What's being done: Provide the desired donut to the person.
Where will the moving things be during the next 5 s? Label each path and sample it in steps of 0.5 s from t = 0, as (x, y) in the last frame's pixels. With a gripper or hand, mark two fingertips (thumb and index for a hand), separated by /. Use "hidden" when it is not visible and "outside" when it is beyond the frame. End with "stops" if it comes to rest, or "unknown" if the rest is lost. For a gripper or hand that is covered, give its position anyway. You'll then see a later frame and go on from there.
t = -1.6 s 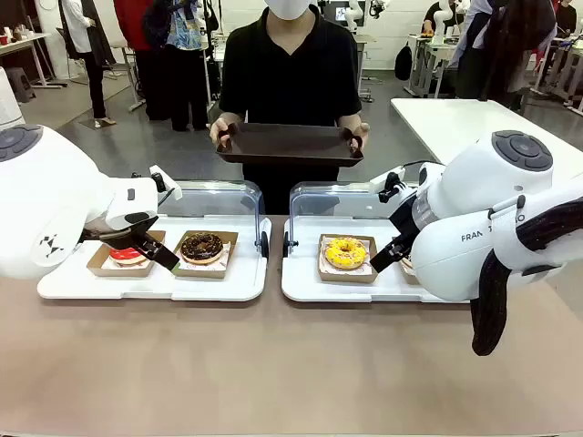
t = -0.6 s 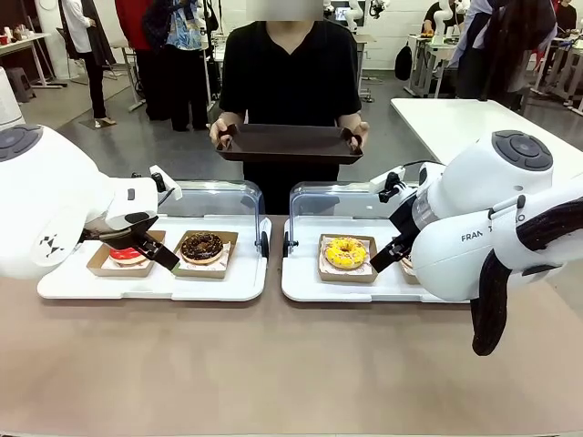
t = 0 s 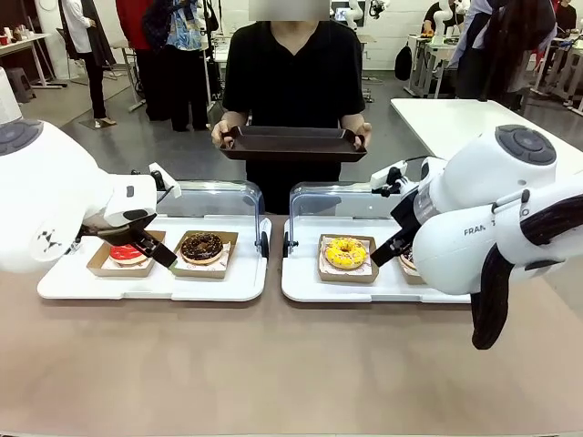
hand on the left: (228, 130)/(223, 145) (227, 130)/(222, 145) (227, 131)/(221, 145) (227, 131)/(220, 146) (226, 132)/(219, 146) (225, 132)/(218, 146) (226, 130)/(219, 145) (228, 130)/(222, 145) (223, 127)/(219, 143) (198, 98)/(190, 111) (205, 138)/(199, 169)
hand on the right: (359, 132)/(359, 147) (359, 133)/(359, 148) (360, 134)/(360, 149) (360, 135)/(360, 150) (358, 134)/(358, 149) (356, 133)/(356, 148) (354, 131)/(357, 145) (356, 129)/(359, 143) (356, 128)/(360, 142) (356, 126)/(360, 140) (350, 122)/(355, 137)
robot's left gripper: (171, 263)/(143, 242) (151, 218)/(121, 193) (144, 200)/(112, 174) (138, 184)/(115, 166) (78, 138)/(86, 132) (13, 127)/(32, 122) outside/(17, 134) stops
robot's right gripper: (408, 239)/(377, 258) (434, 198)/(399, 220) (452, 186)/(415, 210) (452, 180)/(420, 199) (511, 142)/(506, 150) (546, 145)/(552, 153) (539, 154)/(542, 164) (542, 161)/(546, 169) stops

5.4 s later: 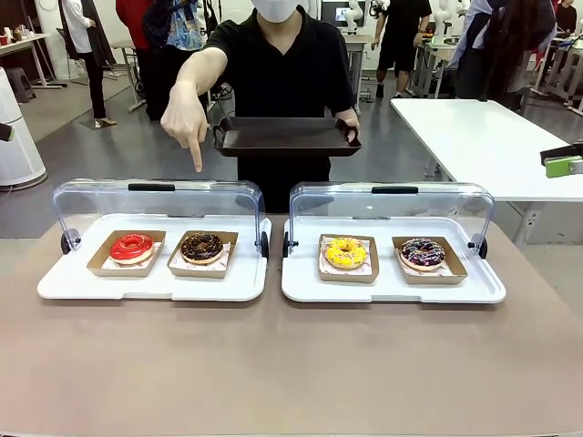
hand on the right: (346, 123)/(352, 138) (344, 127)/(350, 142) (343, 128)/(348, 142) (349, 127)/(354, 141) (356, 126)/(360, 141) stops
robot's left gripper: outside/(16, 136) (27, 157)/(50, 134) (94, 221)/(117, 188) (112, 243)/(134, 212) (114, 241)/(136, 210) (139, 260)/(162, 230) (155, 276)/(176, 248) (162, 279)/(180, 253) (162, 281)/(179, 256) stops

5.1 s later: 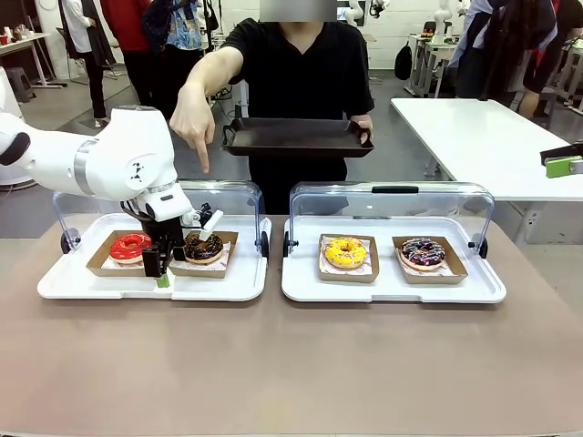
chocolate donut in paper box: (203, 253) (203, 253) (202, 254) (202, 255) (195, 254) (175, 239) (160, 207) (167, 161) (173, 155) (173, 155) (176, 149)
dark serving tray with handles: (298, 137) (297, 137) (299, 139) (299, 142) (295, 142) (294, 143) (291, 144) (290, 142) (286, 145) (278, 159) (275, 165)
hand on the left: (210, 141)/(206, 172) (208, 141)/(204, 171) (210, 127)/(215, 142) (223, 131)/(218, 143) (230, 127)/(224, 142) (228, 127)/(221, 143) (225, 127)/(217, 143) (222, 125)/(215, 141) (214, 127)/(206, 141) (198, 137)/(189, 151) (191, 142)/(184, 157)
hand on the right: (360, 126)/(363, 140) (358, 126)/(363, 140) (361, 127)/(365, 141) (360, 128)/(365, 142) (358, 129)/(363, 143) (358, 131)/(366, 145) (360, 132)/(364, 147) (359, 130)/(364, 145) (360, 130)/(363, 146) (364, 140)/(363, 158) (363, 144)/(362, 163)
robot's left gripper: (164, 285)/(181, 261) (173, 278)/(178, 271) (174, 278)/(178, 271) (176, 274)/(176, 273) (167, 271)/(168, 270) (135, 250)/(135, 250) (115, 212)/(115, 211) (128, 166)/(128, 166) (134, 162)/(134, 162) stops

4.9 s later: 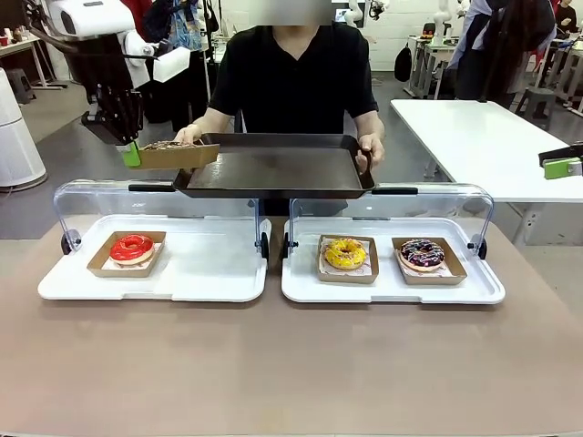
chocolate donut in paper box: (173, 156) (189, 122) (224, 138) (230, 149) (230, 150) (229, 149) (228, 149) (226, 149) (224, 150) (224, 149) (234, 139)
dark serving tray with handles: (275, 165) (273, 164) (272, 162) (271, 161) (271, 159) (271, 157) (270, 157) (269, 157) (268, 157) (268, 156) (274, 146)
hand on the left: (191, 141)/(183, 157) (189, 144)/(186, 160) (188, 144)/(186, 160) (188, 143)/(186, 160) (189, 141)/(187, 157) (189, 140)/(188, 155) (189, 139)/(187, 154) (189, 137)/(187, 153) (188, 137)/(184, 152) (187, 137)/(183, 152) (200, 127)/(197, 141)
hand on the right: (363, 144)/(363, 163) (363, 143)/(362, 161) (362, 141)/(361, 159) (360, 141)/(359, 159) (360, 139)/(360, 157) (359, 138)/(359, 156) (357, 138)/(357, 155) (355, 137)/(355, 154) (353, 139)/(354, 154) (351, 137)/(353, 153) (352, 130)/(352, 145)
robot's left gripper: (134, 162)/(134, 162) (155, 129)/(155, 129) (194, 143)/(195, 142) (202, 157)/(202, 157) (195, 158)/(207, 145) (195, 158)/(207, 145) (193, 156)/(207, 142) (169, 149)/(187, 134) (87, 204)/(110, 179) (86, 220)/(106, 194) (87, 220)/(107, 194)

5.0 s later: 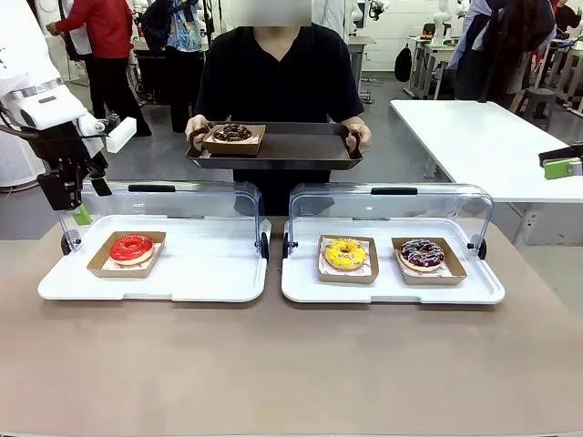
chocolate donut in paper box: (234, 139) (245, 146) (247, 147) (248, 148) (250, 147) (250, 143) (250, 140) (250, 140) (248, 140) (243, 142) (237, 144)
dark serving tray with handles: (274, 146) (281, 151) (282, 152) (283, 153) (285, 153) (286, 147) (286, 144) (285, 143) (282, 144) (279, 146) (273, 148)
hand on the left: (200, 127)/(197, 141) (213, 135)/(210, 148) (215, 136)/(212, 150) (218, 138)/(214, 151) (220, 139)/(216, 152) (221, 137)/(217, 150) (220, 136)/(216, 148) (221, 136)/(217, 148) (219, 136)/(214, 148) (212, 137)/(210, 150) (206, 138)/(203, 151)
hand on the right: (352, 130)/(352, 145) (351, 137)/(352, 151) (351, 138)/(352, 152) (351, 139)/(353, 153) (353, 139)/(355, 153) (372, 125)/(375, 137) (429, 91)/(436, 102) (435, 150)/(447, 179) (435, 153)/(445, 184) (431, 154)/(444, 182) (426, 151)/(439, 181)
robot's left gripper: (87, 220)/(107, 194) (58, 195)/(84, 169) outside/(18, 158) outside stops
robot's right gripper: (541, 161)/(545, 170) (542, 161)/(546, 170) (542, 161)/(546, 170) (542, 161)/(546, 170) (542, 161)/(546, 170) (542, 161)/(546, 170) (542, 161)/(546, 170) (542, 161)/(546, 170) (542, 161)/(546, 170) (526, 185)/(529, 212) (500, 239)/(512, 274)

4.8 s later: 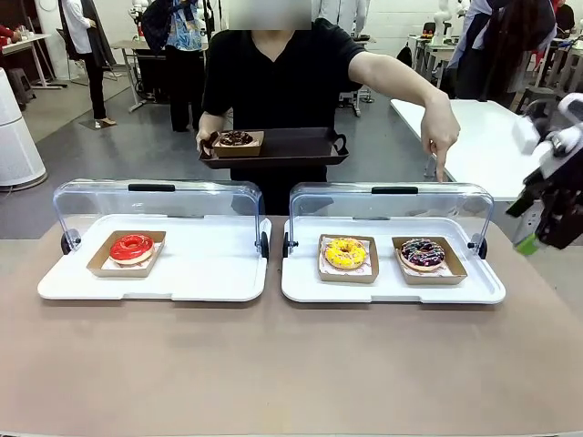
chocolate donut in paper box: (238, 144) (236, 144) (241, 145) (245, 145) stops
dark serving tray with handles: (273, 147) (271, 148) (278, 148) (281, 149) stops
hand on the left: (207, 138)/(204, 151) (205, 138)/(202, 151) (210, 139)/(207, 152) (214, 139)/(210, 152) (218, 139)/(213, 152) stops
robot's right gripper: (512, 217)/(520, 251) (492, 252)/(505, 285) (489, 250)/(502, 284) (480, 254)/(494, 288) (461, 270)/(473, 301) (453, 264)/(466, 294) (454, 265)/(466, 294) (457, 263)/(469, 291) (452, 258)/(462, 284) (452, 260)/(461, 286) (450, 266)/(460, 292)

